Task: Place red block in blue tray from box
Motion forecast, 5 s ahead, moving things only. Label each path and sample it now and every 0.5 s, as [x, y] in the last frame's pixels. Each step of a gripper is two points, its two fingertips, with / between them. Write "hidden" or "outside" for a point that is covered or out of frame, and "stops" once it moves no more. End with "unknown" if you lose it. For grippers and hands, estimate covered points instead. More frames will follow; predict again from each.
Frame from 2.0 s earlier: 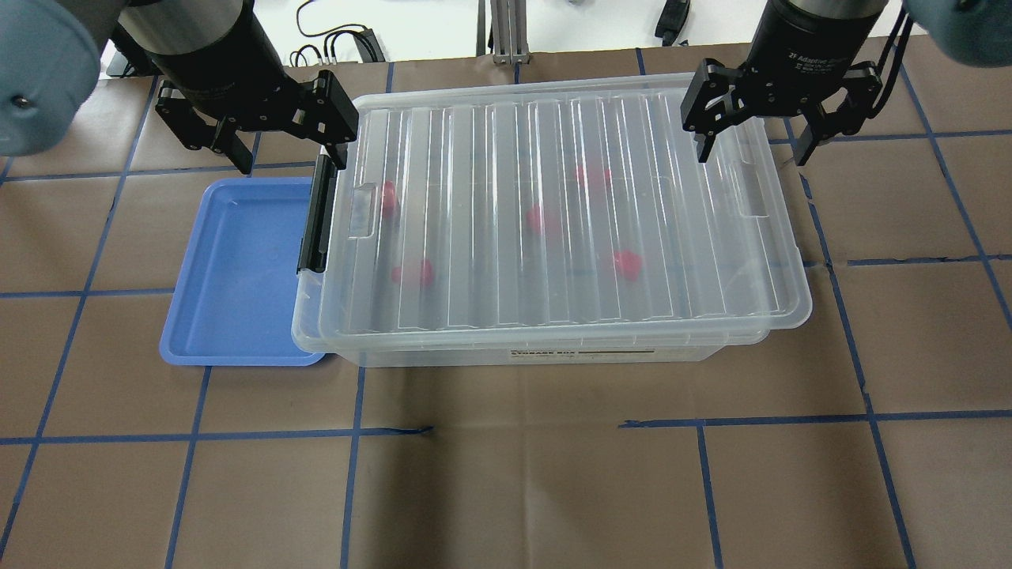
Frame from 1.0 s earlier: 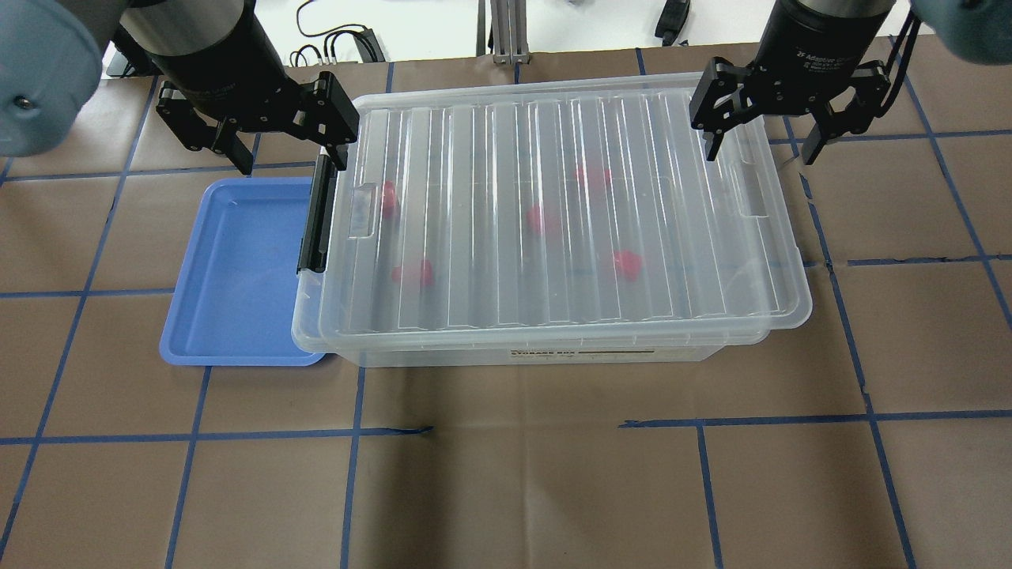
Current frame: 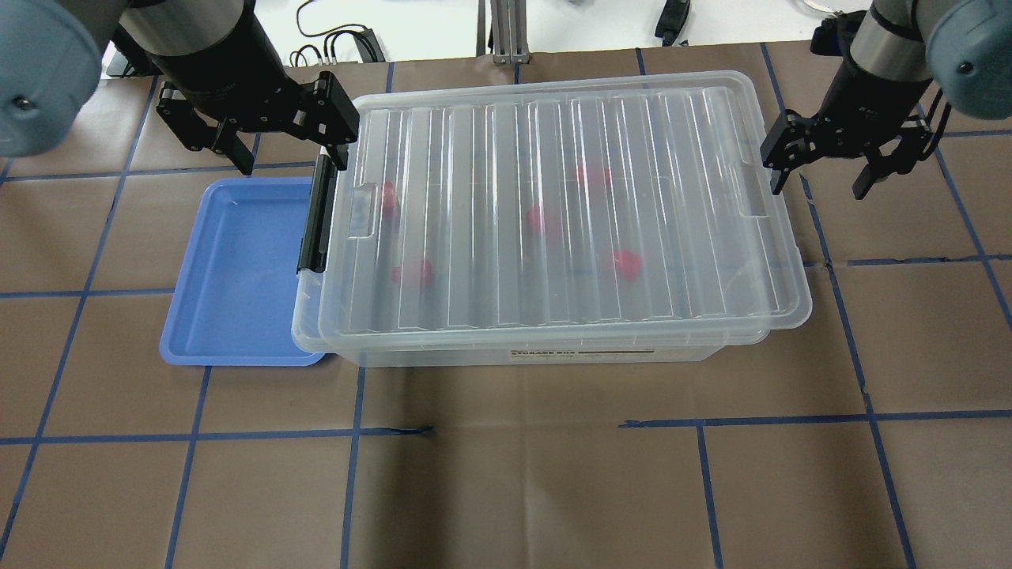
clear plastic box lid: [558, 205] [575, 205] [593, 205] [610, 205] [658, 205] [700, 205] [727, 205] stops
robot's left gripper: [255, 167]/[341, 162] [255, 168]/[342, 163] [255, 167]/[341, 162] [255, 168]/[341, 163] [264, 163]/[345, 172] [285, 158]/[342, 199] [314, 175]/[342, 231] [355, 185]/[360, 242] [394, 196]/[393, 247] [408, 226]/[407, 273] [414, 247]/[413, 281]
robot's right gripper: [777, 189]/[854, 194] [770, 217]/[842, 221] [784, 225]/[855, 228] [829, 224]/[899, 225] [882, 228]/[954, 227] [930, 229]/[1005, 227] [959, 232]/outside [957, 207]/outside [865, 154]/[953, 159] [746, 141]/[837, 149] [708, 153]/[799, 158]

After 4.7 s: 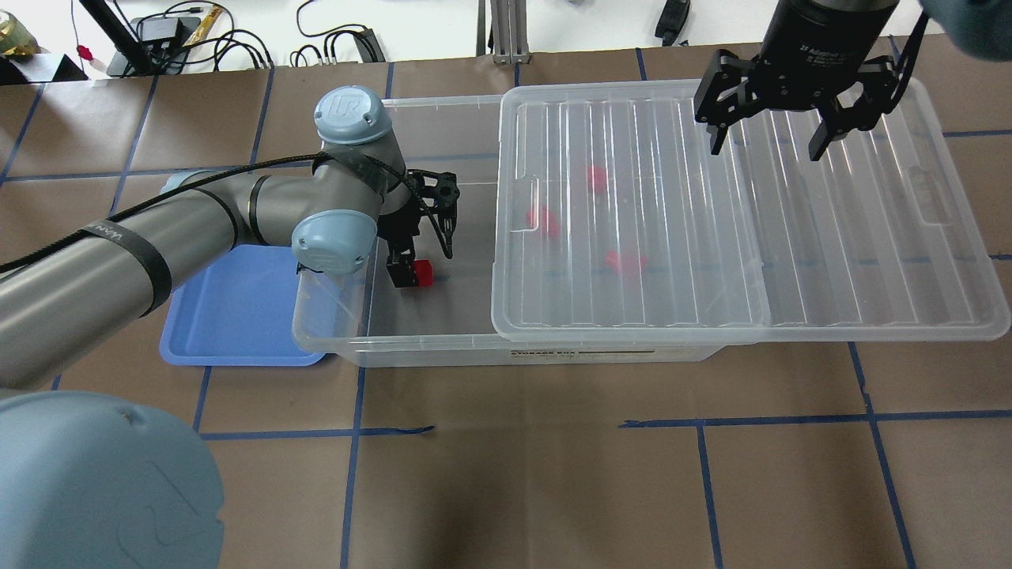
clear plastic box lid: [729, 205] [729, 205] [729, 205] [729, 205] [729, 205] [729, 205] [729, 205] [729, 205] [729, 205] [723, 206] [701, 207]
red block: [414, 273] [412, 257] [362, 242] [287, 228] [212, 214] [237, 251] [261, 280] [266, 282] stops
robot's left gripper: [412, 234]/[411, 280] [412, 249]/[412, 271] [398, 221]/[398, 241] [319, 186]/[320, 209] [212, 204]/[210, 226] [243, 258]/[241, 277] [263, 272]/[261, 291] [264, 257]/[260, 294] [239, 214]/[232, 268] [196, 199]/[179, 260] [170, 190]/[177, 252]
robot's right gripper: [719, 148]/[810, 154] [705, 155]/[796, 160] [704, 155]/[795, 159] [710, 150]/[801, 155] [797, 133]/[888, 138] [953, 143]/outside [1009, 178]/outside [995, 214]/outside [987, 220]/outside [978, 223]/outside [949, 231]/outside

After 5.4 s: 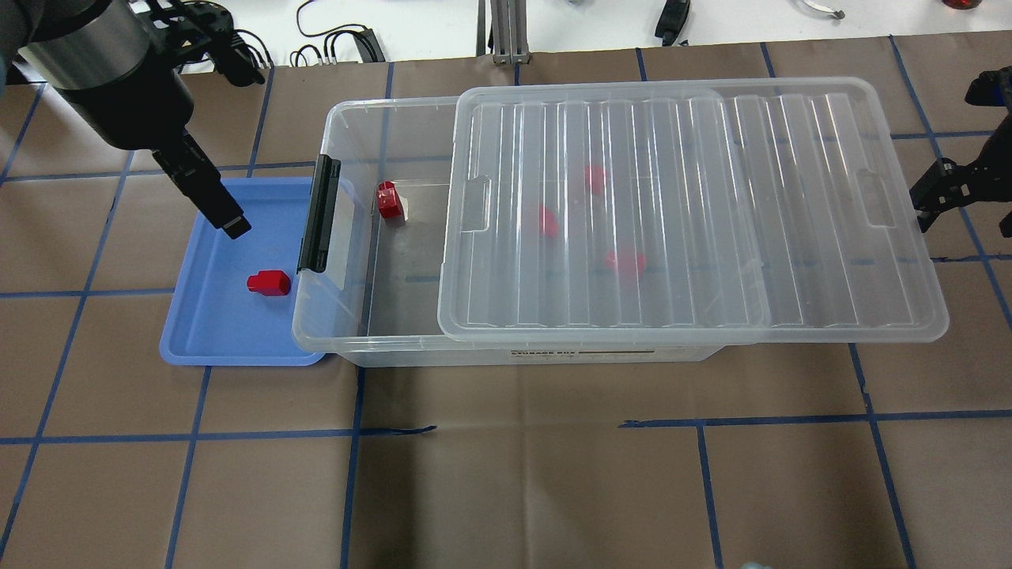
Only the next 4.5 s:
clear plastic box lid: [675, 207] [644, 206] [612, 206] [575, 207] [554, 209] stops
robot's left gripper: [204, 180]/[242, 230] [239, 165]/[311, 188] [243, 173]/[326, 168] stops
robot's right gripper: [922, 226]/[1001, 231] [885, 220]/[963, 225] [852, 217]/[929, 225] [818, 223]/[893, 235] [792, 224]/[866, 236] [790, 220]/[865, 231] [787, 173]/[869, 181] [712, 172]/[798, 175] [704, 189]/[792, 190] [697, 192]/[785, 194]

